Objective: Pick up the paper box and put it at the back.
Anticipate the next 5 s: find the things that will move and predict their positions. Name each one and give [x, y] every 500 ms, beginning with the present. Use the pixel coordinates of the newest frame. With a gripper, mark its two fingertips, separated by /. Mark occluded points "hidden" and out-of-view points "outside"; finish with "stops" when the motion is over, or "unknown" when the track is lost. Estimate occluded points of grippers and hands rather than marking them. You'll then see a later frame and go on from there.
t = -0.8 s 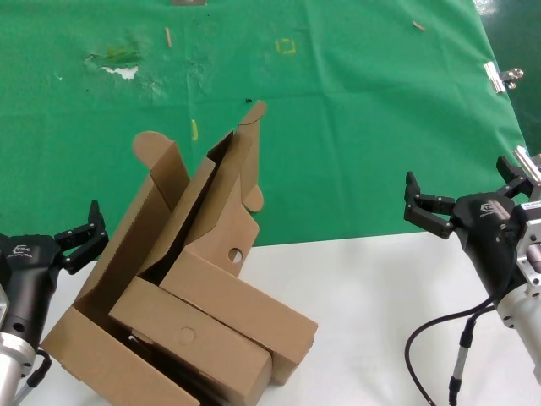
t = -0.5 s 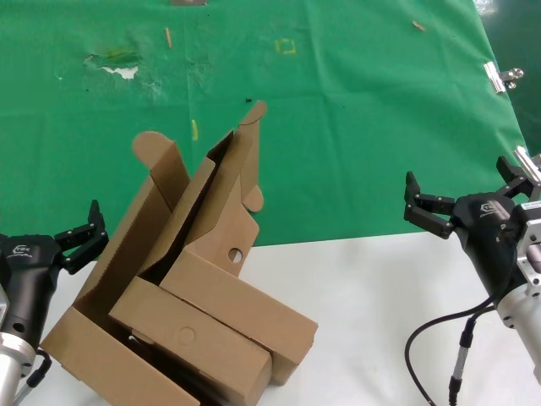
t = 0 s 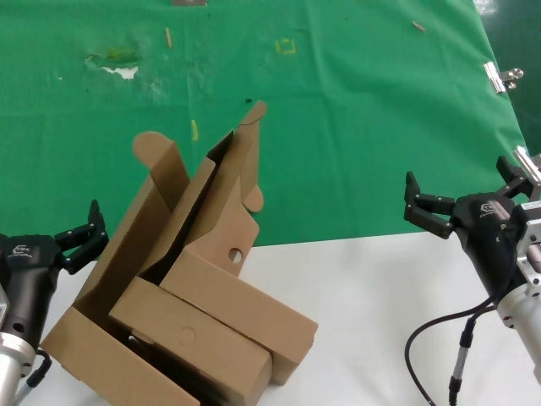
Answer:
open brown cardboard box: [240, 272] [240, 272] [240, 272] [240, 272] [240, 272] [240, 272] [240, 272] [240, 272] [240, 272] [254, 260] [268, 248]
left gripper: [0, 204]/[95, 200] [0, 204]/[95, 200] [0, 204]/[95, 200] [0, 204]/[95, 200] [0, 203]/[94, 200] [1, 201]/[92, 198] [3, 199]/[90, 195] [21, 190]/[77, 189] [39, 187]/[60, 186] [42, 187]/[58, 186] [44, 188]/[55, 187]
right gripper: [410, 173]/[501, 157] [410, 173]/[501, 157] [410, 173]/[501, 157] [410, 173]/[501, 157] [408, 179]/[499, 160] [399, 214]/[487, 174] [390, 249]/[474, 189] [358, 404]/[379, 341] [317, 403]/[327, 321] [309, 389]/[318, 334] [301, 374]/[309, 347]

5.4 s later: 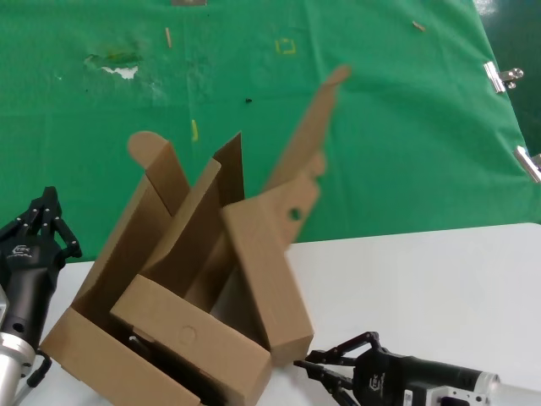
open brown cardboard box: [280, 239] [368, 181] [441, 123] [424, 135] [406, 147] [396, 148] [393, 141] stops
left gripper: [46, 188]/[53, 187] [46, 188]/[53, 187] [46, 188]/[53, 187] [46, 188]/[53, 187] [46, 188]/[53, 187] [46, 188]/[53, 187] [46, 188]/[53, 187] [46, 188]/[53, 187] [42, 188]/[57, 187] [34, 188]/[64, 187] [26, 189]/[71, 188]
right gripper: [294, 363]/[302, 357] [359, 303]/[362, 298] [434, 232]/[436, 226] [423, 231]/[425, 225] [412, 230]/[414, 224] [404, 227]/[405, 221] [396, 225]/[399, 213] [409, 236]/[416, 191] [408, 243]/[418, 173] [389, 242]/[400, 163] [370, 242]/[382, 153]

